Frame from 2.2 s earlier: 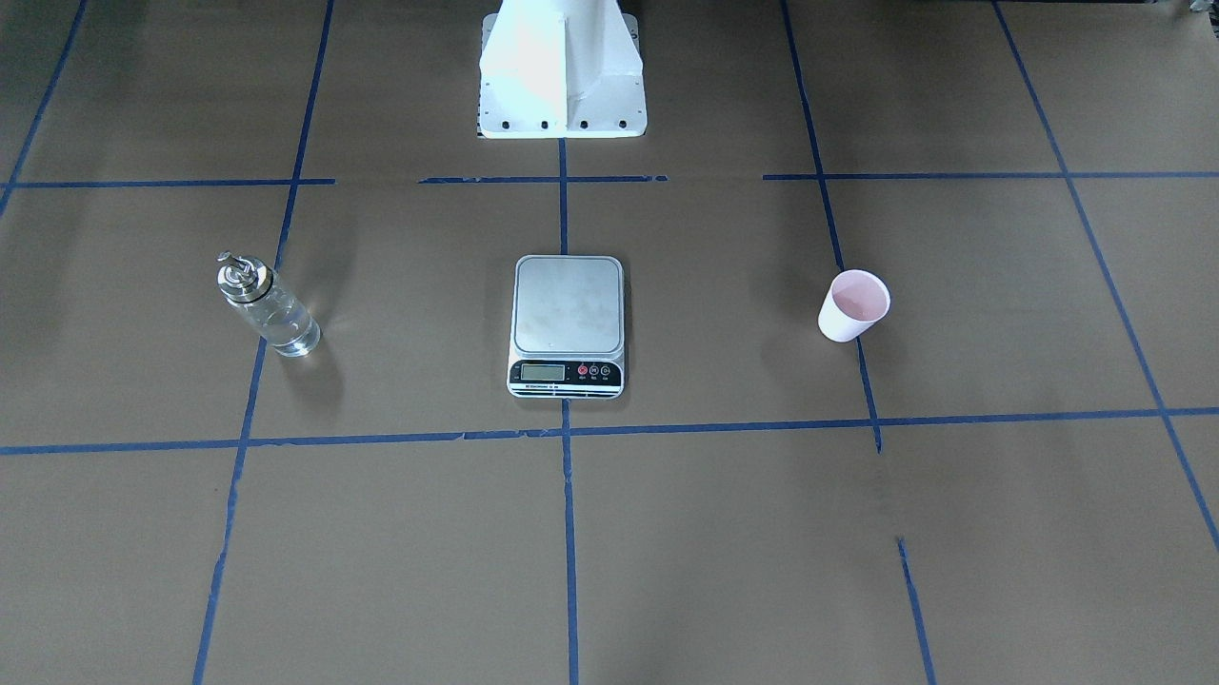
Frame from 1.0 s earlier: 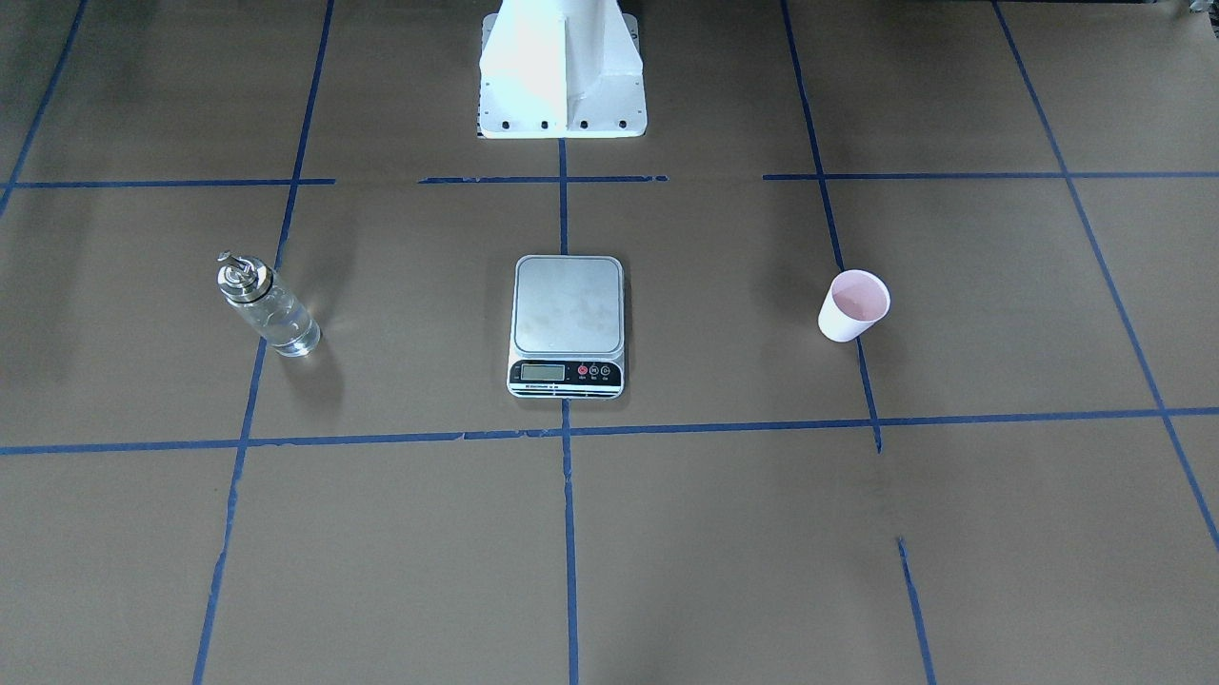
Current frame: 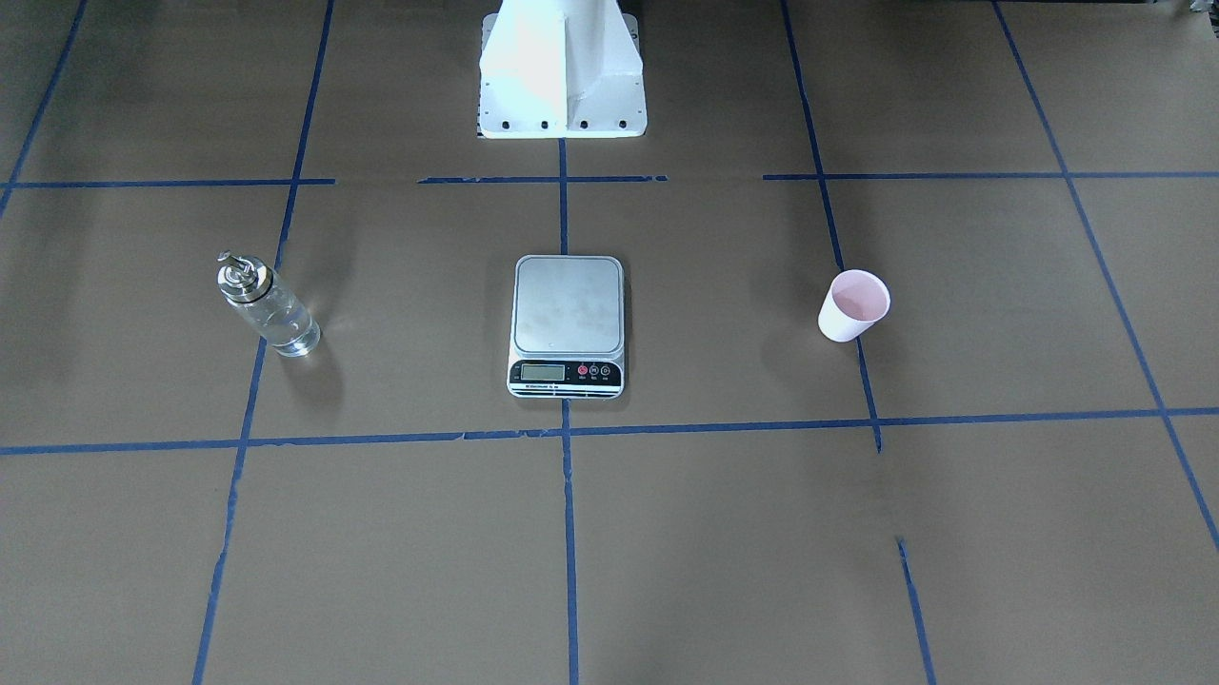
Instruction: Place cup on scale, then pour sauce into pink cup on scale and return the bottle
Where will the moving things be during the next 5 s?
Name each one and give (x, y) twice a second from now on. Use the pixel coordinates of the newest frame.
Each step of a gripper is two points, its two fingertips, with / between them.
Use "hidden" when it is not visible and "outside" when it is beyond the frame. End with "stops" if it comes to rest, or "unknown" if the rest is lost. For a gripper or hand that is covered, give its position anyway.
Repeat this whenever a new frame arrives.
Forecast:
pink cup: (853, 306) (853, 306) (853, 306) (853, 306) (853, 306) (853, 306) (837, 304) (784, 302) (682, 300) (581, 299) (572, 299)
right gripper: outside outside (1061, 236)/(1143, 263) (984, 256)/(1045, 273) (907, 277)/(948, 283) (871, 295)/(899, 296) (860, 298)/(876, 298) (812, 296)/(820, 296) (710, 295)/(718, 295) (608, 293)/(615, 293) (586, 288)/(624, 286)

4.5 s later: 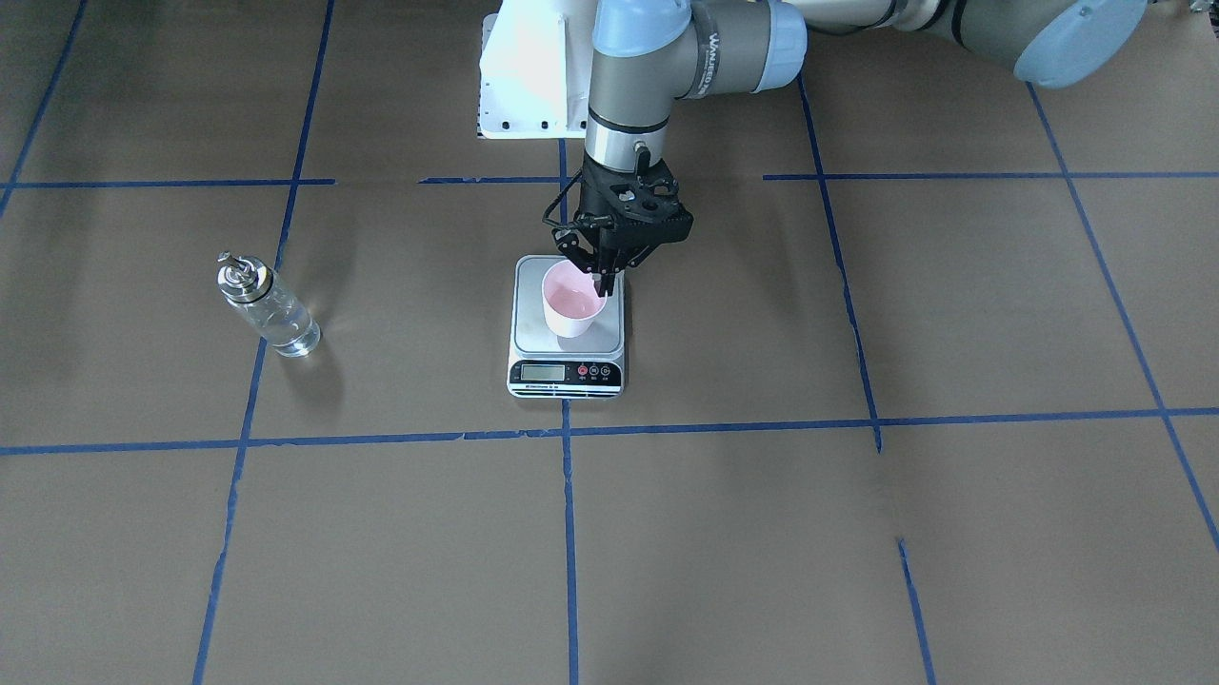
left gripper: outside outside outside outside outside (130, 193)/(209, 169) (169, 213)/(248, 194) (208, 233)/(286, 220) (245, 253)/(324, 246) (234, 267)/(315, 262) (222, 281)/(307, 278)
right gripper: (600, 293)/(608, 293) (585, 288)/(625, 285) (586, 282)/(658, 278) (783, 264)/(874, 274) (950, 249)/(1057, 270) outside outside outside outside outside outside

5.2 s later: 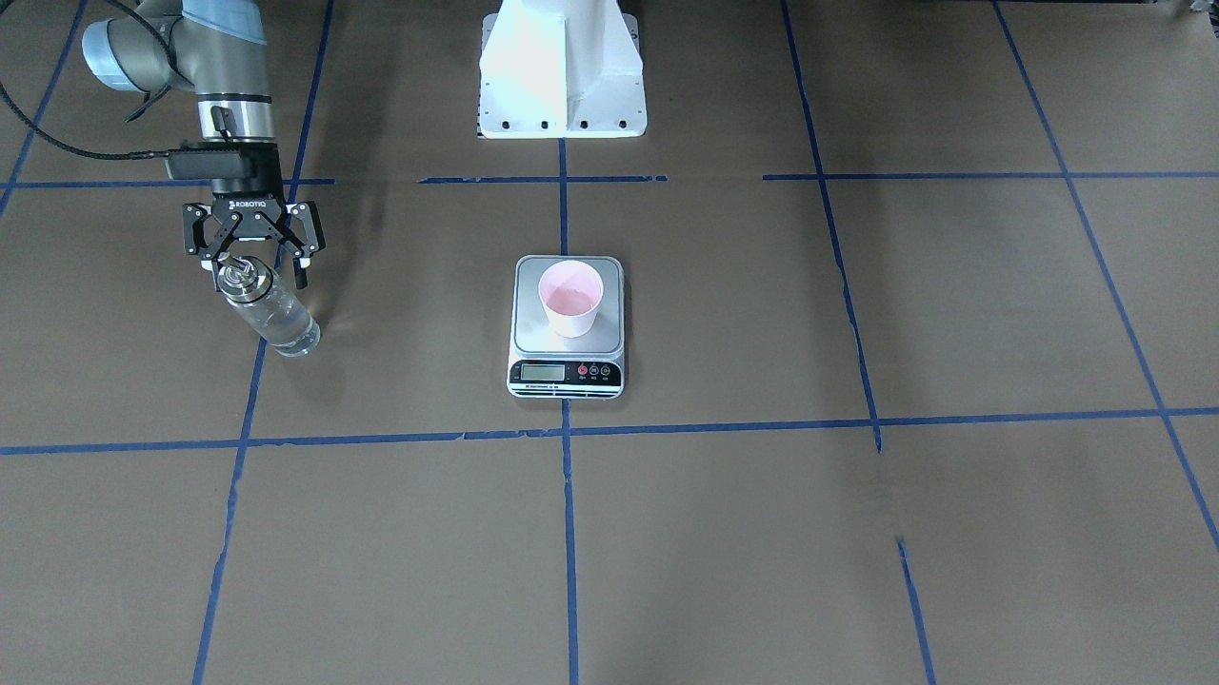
clear glass bottle with metal spout: (270, 308) (270, 308) (270, 308) (270, 308) (270, 308) (272, 308) (293, 306) (315, 304) (341, 300) (372, 296) (399, 295)
left gripper: (217, 287)/(303, 285) (218, 295)/(303, 294) (218, 304)/(304, 302) (219, 312)/(305, 310) (228, 317)/(303, 315) (237, 322)/(302, 320) (260, 322)/(326, 318) (284, 322)/(350, 317) (312, 318)/(376, 315) (343, 311)/(404, 314) (378, 304)/(421, 307)

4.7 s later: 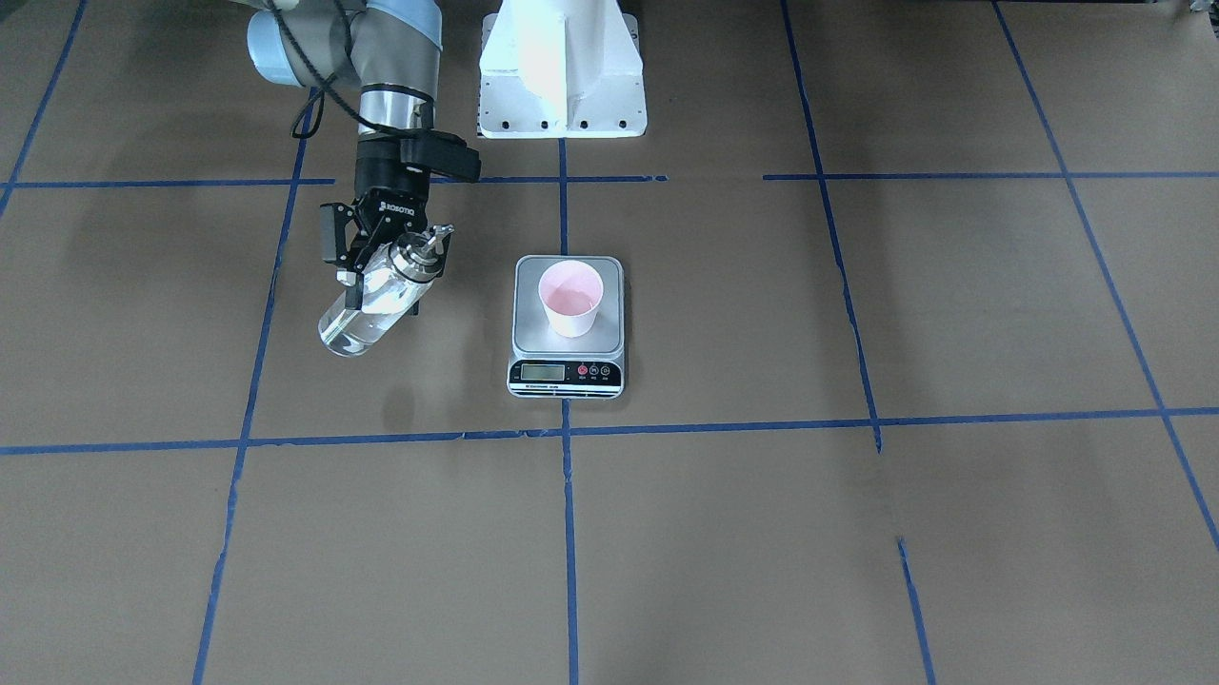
clear glass bottle with metal spout: (383, 295) (407, 295) (425, 296) (430, 301) stops
left gripper: (354, 308)/(413, 314) (390, 302)/(425, 304) (418, 301)/(435, 297) (430, 306)/(442, 299) (435, 308)/(446, 300) stops

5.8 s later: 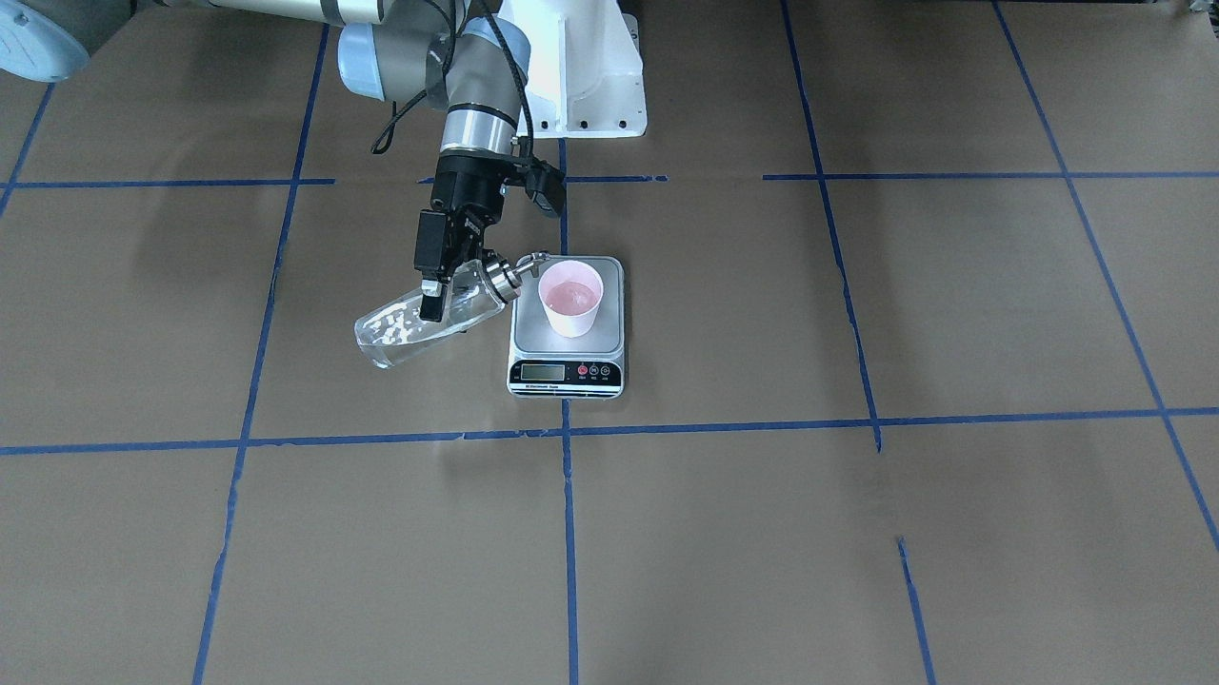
clear glass bottle with metal spout: (438, 312) (426, 293) (414, 274) (331, 284) (294, 294) (284, 301) (275, 308) (269, 314) stops
left gripper: (429, 320)/(453, 312) (406, 308)/(451, 301) (383, 295)/(448, 290) (297, 303)/(364, 300) (260, 311)/(326, 309) (250, 318)/(316, 316) (240, 324)/(308, 322) (232, 328)/(304, 326) (226, 328)/(302, 326) (223, 316)/(305, 315) (214, 306)/(300, 304)

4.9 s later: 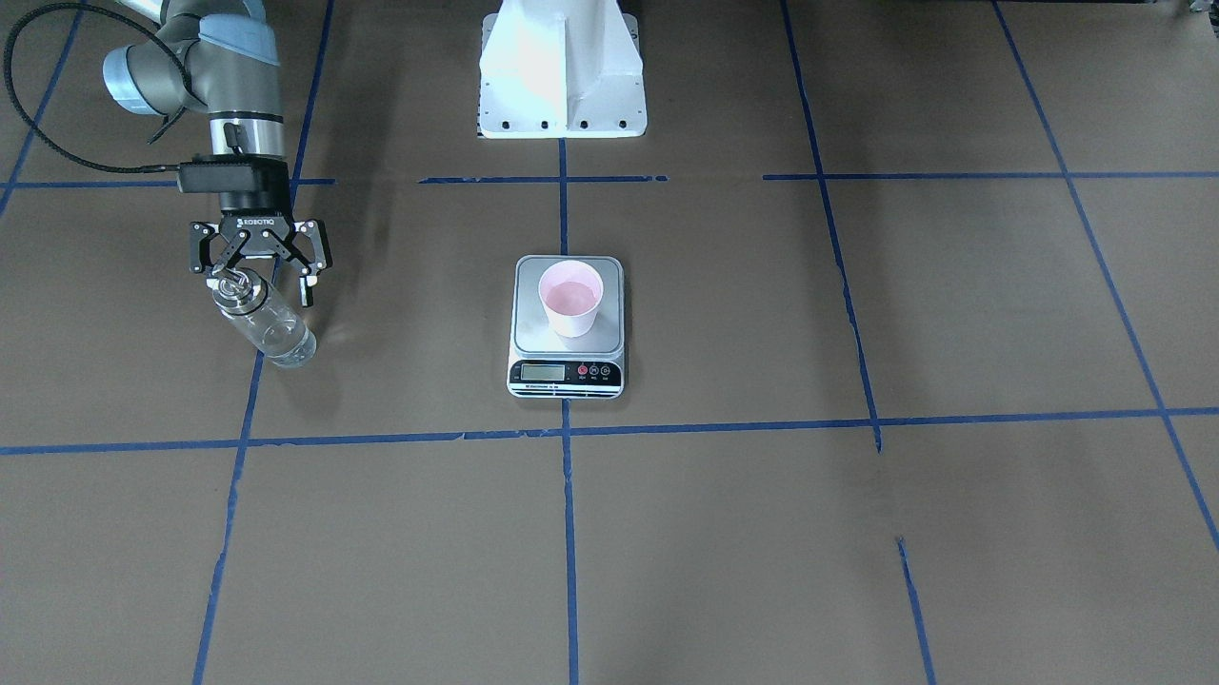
left gripper: (221, 306)/(309, 304) (148, 306)/(227, 300) (75, 305)/(146, 296) (2, 304)/(65, 291) outside outside outside outside outside outside outside

